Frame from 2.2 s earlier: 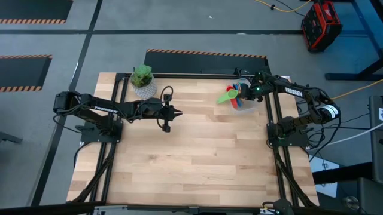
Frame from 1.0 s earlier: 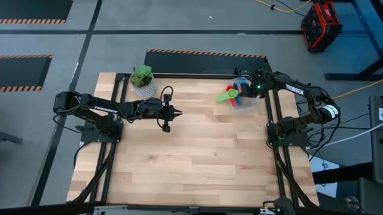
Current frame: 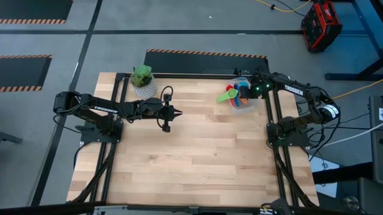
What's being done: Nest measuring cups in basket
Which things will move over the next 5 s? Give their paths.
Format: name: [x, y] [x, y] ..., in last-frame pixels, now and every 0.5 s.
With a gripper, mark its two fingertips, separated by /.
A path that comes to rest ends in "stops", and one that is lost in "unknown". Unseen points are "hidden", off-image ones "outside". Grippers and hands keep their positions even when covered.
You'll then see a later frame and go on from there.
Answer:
green measuring cup: [228, 95] [228, 95] [229, 95] [228, 96] [227, 97] [217, 102] [208, 105] stops
blue measuring cup: [238, 93] [237, 93] [237, 93] [237, 93] [236, 92] [236, 89] [234, 83] [226, 86] [213, 108] [211, 128] [214, 132]
orange measuring cup: [241, 94] [241, 94] [241, 93] [241, 92] [241, 91] [240, 87] [239, 81] [233, 85] [222, 107] [220, 126] [222, 132]
teal measuring cup: [242, 90] [242, 90] [242, 90] [242, 89] [242, 89] [242, 85] [241, 79] [234, 82] [222, 105] [220, 125] [222, 130]
robot's right gripper: [240, 98]/[243, 98] [241, 99]/[244, 99] [240, 98]/[243, 96] [240, 97]/[243, 95] [241, 97]/[241, 96] [241, 97]/[242, 96] [243, 86]/[244, 85] [235, 87]/[235, 87] [224, 111]/[224, 111] [223, 131]/[223, 131] [228, 139]/[228, 139]

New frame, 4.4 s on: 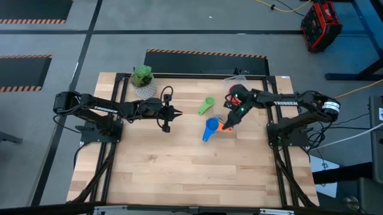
blue measuring cup: [211, 127] [213, 131] [216, 136] [216, 137] [217, 132] [221, 130] [221, 129] [224, 125] [227, 120] stops
orange measuring cup: [220, 125] [222, 130] [224, 136] [225, 136] [227, 133] [230, 131] [230, 131] [231, 129] stops
teal measuring cup: [220, 124] [222, 129] [224, 134] [224, 135] [225, 133] [228, 131] [228, 130] [230, 128] [232, 126] stops
robot's right gripper: [223, 128]/[223, 128] [227, 139]/[227, 138] [228, 139]/[228, 139] [229, 139]/[229, 138] [231, 136]/[232, 136] [235, 136]/[236, 136] [234, 136]/[235, 136] [234, 136]/[235, 135] [234, 136]/[236, 135] [236, 137]/[239, 137] [240, 134]/[244, 134]

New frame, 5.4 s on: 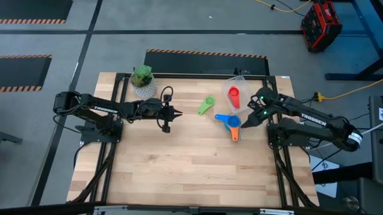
robot's right gripper: [241, 128]/[243, 127] [236, 114]/[235, 111] [234, 103]/[233, 99] [227, 93]/[227, 88] [236, 82]/[241, 77] [238, 85]/[244, 80] [237, 90]/[242, 85] [235, 93]/[240, 88] [235, 95]/[240, 90] [236, 93]/[238, 92] [237, 93]/[237, 92]

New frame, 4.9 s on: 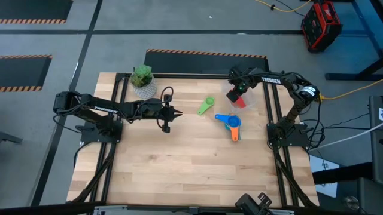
red measuring cup: [238, 97] [240, 96] [238, 102] [236, 110] [234, 118] [238, 128] [241, 135] [238, 131] [236, 127] stops
robot's right gripper: [237, 93]/[237, 92] [239, 92]/[239, 92] [242, 89]/[242, 88] [234, 93]/[234, 93] [232, 110]/[232, 110] [237, 127]/[237, 127] [240, 125]/[241, 125] [239, 118]/[239, 118] stops

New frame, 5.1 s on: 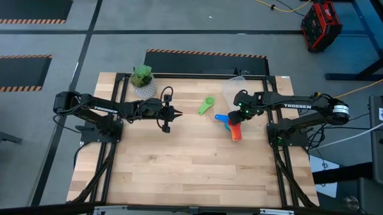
robot's left gripper: [183, 113]/[183, 114] [183, 113]/[183, 114] [188, 110]/[188, 111] [200, 91]/[201, 96] [213, 81]/[215, 85] [209, 81]/[211, 84] [207, 93]/[209, 95] [205, 95]/[208, 97] [204, 97]/[207, 98] [202, 102]/[205, 104] [203, 107]/[206, 108]
robot's right gripper: [237, 119]/[239, 118] [238, 118]/[240, 118] [240, 115]/[241, 114] [244, 114]/[245, 113] [244, 112]/[245, 110] stops

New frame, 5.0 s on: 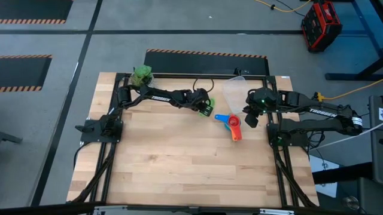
green measuring cup: [207, 106] [209, 113] [209, 119] [210, 122] [211, 122] [210, 117] [215, 110] [228, 115] [229, 120] stops
robot's left gripper: [203, 107]/[206, 108] [204, 113]/[207, 115] [206, 120]/[208, 122] [207, 123]/[208, 124] [208, 123]/[208, 123] [207, 118]/[207, 118] [209, 108]/[209, 108] [226, 117]/[226, 117] [227, 121]/[227, 121] stops

